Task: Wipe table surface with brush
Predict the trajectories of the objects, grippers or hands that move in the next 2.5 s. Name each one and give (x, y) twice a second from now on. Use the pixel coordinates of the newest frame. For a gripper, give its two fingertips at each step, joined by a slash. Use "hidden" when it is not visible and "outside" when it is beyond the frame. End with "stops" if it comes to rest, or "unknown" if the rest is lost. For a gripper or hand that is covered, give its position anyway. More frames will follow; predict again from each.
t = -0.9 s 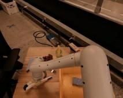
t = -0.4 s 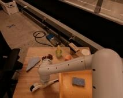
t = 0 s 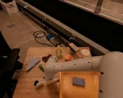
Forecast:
white brush with black bristles: (47, 82) (40, 82) (37, 84) (39, 84) (46, 81) (40, 80)
robot's right gripper: (47, 83)/(47, 82) (40, 82)/(40, 81) (36, 86)/(36, 85) (38, 86)/(38, 85) (45, 84)/(45, 83) (41, 81)/(40, 81)

